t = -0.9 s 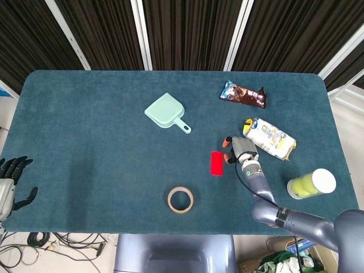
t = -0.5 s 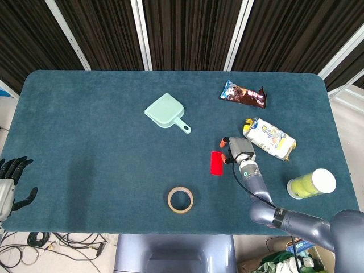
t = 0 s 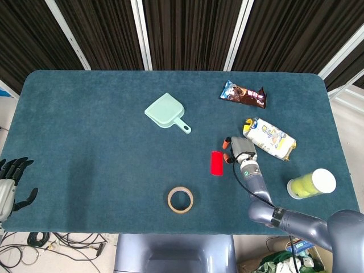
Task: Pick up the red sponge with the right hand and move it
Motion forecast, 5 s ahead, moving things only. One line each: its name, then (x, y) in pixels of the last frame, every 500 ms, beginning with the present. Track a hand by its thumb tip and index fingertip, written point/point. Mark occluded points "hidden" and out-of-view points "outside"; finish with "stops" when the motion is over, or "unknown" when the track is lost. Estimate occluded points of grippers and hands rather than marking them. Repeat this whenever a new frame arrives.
red sponge: (217, 163) (217, 163) (217, 163) (217, 163) (217, 163) (217, 163) (217, 163) (214, 166) (206, 168) (200, 155) (196, 147)
right robot hand: (225, 154)/(224, 148) (224, 156)/(223, 151) (221, 156)/(221, 151) (220, 156)/(219, 151) (219, 155)/(218, 151) (219, 155)/(218, 152) (218, 155)/(217, 153) (214, 161)/(212, 159) (208, 167)/(207, 164) (206, 150)/(204, 148) (204, 140)/(202, 138)

